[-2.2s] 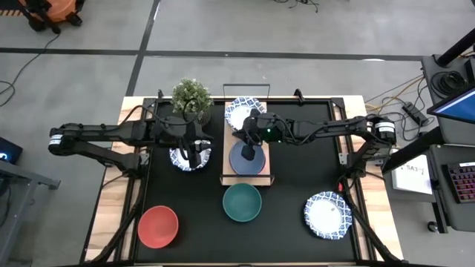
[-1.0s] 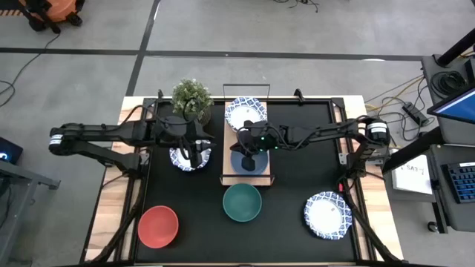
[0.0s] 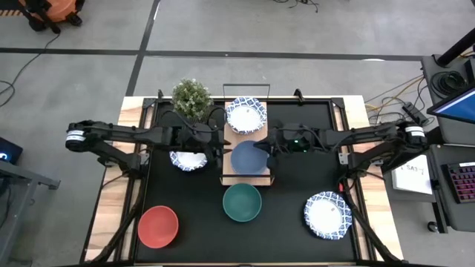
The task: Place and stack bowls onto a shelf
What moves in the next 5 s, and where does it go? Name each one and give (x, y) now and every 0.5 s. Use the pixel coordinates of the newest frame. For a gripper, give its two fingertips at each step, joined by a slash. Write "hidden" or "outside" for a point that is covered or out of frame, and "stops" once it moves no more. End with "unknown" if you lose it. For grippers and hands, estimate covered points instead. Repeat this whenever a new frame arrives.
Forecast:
blue-and-white patterned plate: (190, 152) (190, 152) (190, 152) (190, 152) (191, 151) (191, 151) (191, 151) (191, 151) (194, 153) (211, 144) (232, 106)
left gripper: (232, 151)/(231, 143) (234, 150)/(232, 142) (232, 151)/(231, 143) (228, 154)/(227, 146) (204, 159)/(204, 151) (195, 163)/(196, 156) (195, 164)/(195, 159) (196, 163)/(197, 160) (197, 162)/(197, 159) (206, 153)/(206, 151) (221, 119)/(222, 116)
right gripper: (253, 146)/(253, 144) (250, 146)/(250, 144) (250, 139)/(250, 137) (255, 143)/(255, 141) (259, 149)/(259, 146) (261, 151)/(261, 149) (262, 152)/(262, 150) (262, 152)/(262, 150) (262, 152)/(262, 150) (262, 153)/(262, 151) (263, 156)/(263, 154)

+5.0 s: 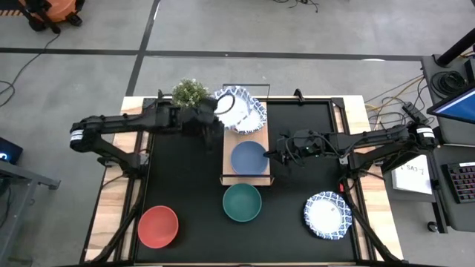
blue-and-white patterned plate: (232, 106) (239, 104) (243, 105) (245, 109) (246, 113) stops
left gripper: (221, 119)/(222, 116) (230, 117)/(230, 114) (234, 118)/(234, 115) (234, 121)/(235, 117) (235, 124)/(236, 120) (223, 117)/(223, 109) (214, 130)/(212, 120) (213, 135)/(210, 126) (214, 138)/(211, 129) (216, 141)/(214, 132) (219, 151)/(217, 142)
right gripper: (263, 156)/(263, 154) (265, 157)/(265, 155) (265, 158)/(265, 156) (264, 158)/(264, 155) (264, 157)/(264, 155) (254, 136)/(255, 134) (237, 127)/(238, 125) (234, 125)/(234, 123) (237, 126)/(237, 124) (242, 128)/(242, 126) (260, 144)/(260, 142)

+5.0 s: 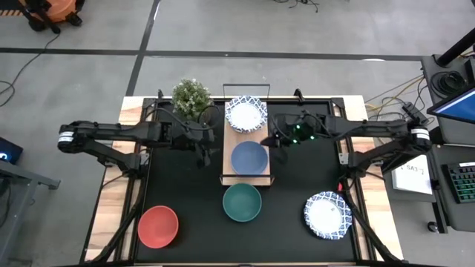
teal bowl: (242, 202) (242, 202) (242, 202) (242, 202) (242, 202) (242, 202) (242, 202) (242, 203) (242, 206) (241, 218) (237, 217)
left gripper: (219, 151)/(217, 142) (220, 151)/(218, 142) (220, 151)/(218, 142) (220, 154)/(218, 145) (212, 188)/(215, 179) (215, 219)/(219, 209) (227, 219)/(231, 210) (229, 215)/(234, 209) (229, 215)/(231, 213) (226, 225)/(228, 223) (219, 220)/(222, 218)
right gripper: (260, 144)/(260, 142) (279, 156)/(278, 153) (297, 171)/(293, 165) (303, 189)/(297, 184) (291, 190)/(289, 186) (287, 194)/(286, 191) (287, 196)/(286, 193) stops

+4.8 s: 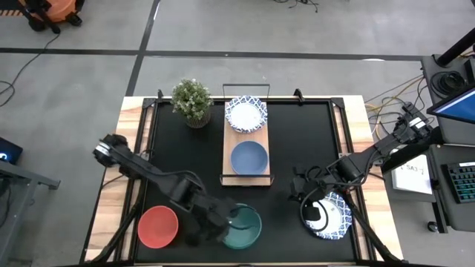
teal bowl: (240, 226) (234, 186) (243, 155) (247, 147) (248, 149) (249, 155) stops
left gripper: (224, 231)/(226, 229) (214, 189)/(216, 187) (227, 164)/(229, 162) (235, 159)/(237, 157) (236, 161)/(239, 159) (235, 164)/(240, 159) (236, 163)/(241, 156) (240, 157)/(242, 153) (239, 162)/(240, 159) (238, 166)/(240, 164) (240, 166)/(240, 164)
right gripper: (288, 200)/(287, 197) (285, 196)/(284, 193) (277, 190)/(276, 187) (272, 186)/(272, 184) (271, 185)/(271, 183) (270, 185)/(270, 182) (266, 181)/(266, 179) (262, 173)/(262, 171) (261, 171)/(261, 169) (261, 170)/(261, 168) (260, 166)/(260, 164)

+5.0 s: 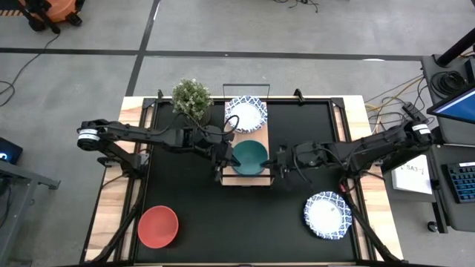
left gripper: (240, 166)/(240, 164) (240, 166)/(241, 163) (238, 166)/(239, 163) (235, 166)/(236, 163) (234, 166)/(235, 164) (233, 167)/(234, 164) (231, 169)/(232, 166) (224, 181)/(225, 178) (220, 189)/(221, 185) (219, 189)/(221, 185) (217, 187)/(218, 183)
right gripper: (260, 166)/(260, 164) (261, 165)/(261, 163) (262, 164)/(262, 162) (262, 164)/(262, 162) (262, 163)/(262, 161) (263, 162)/(263, 159) (269, 164)/(269, 161) (278, 169)/(278, 166) (292, 182)/(290, 179) (312, 201)/(306, 196) (315, 202)/(310, 197)

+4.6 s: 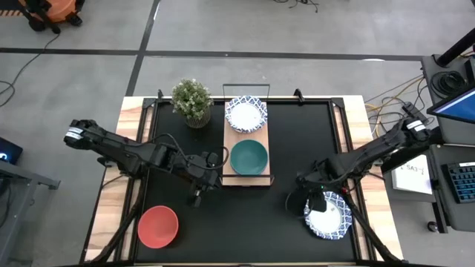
blue-and-white patterned plate: (328, 215) (319, 214) (309, 213) (300, 211) (266, 148) (254, 112) (246, 105) stops
left gripper: (219, 189)/(220, 185) (216, 186)/(218, 182) (213, 183)/(215, 179) (211, 179)/(212, 176) (216, 163)/(217, 160) (210, 161)/(211, 158) (207, 162)/(208, 158) stops
right gripper: (315, 205)/(310, 200) (315, 201)/(310, 197) (315, 197)/(311, 194) (315, 194)/(312, 191) (284, 137)/(283, 134) (266, 100)/(265, 97) (257, 92)/(255, 89) (256, 92)/(254, 90) (258, 93)/(255, 91) (254, 96)/(250, 92) (251, 97)/(245, 92)

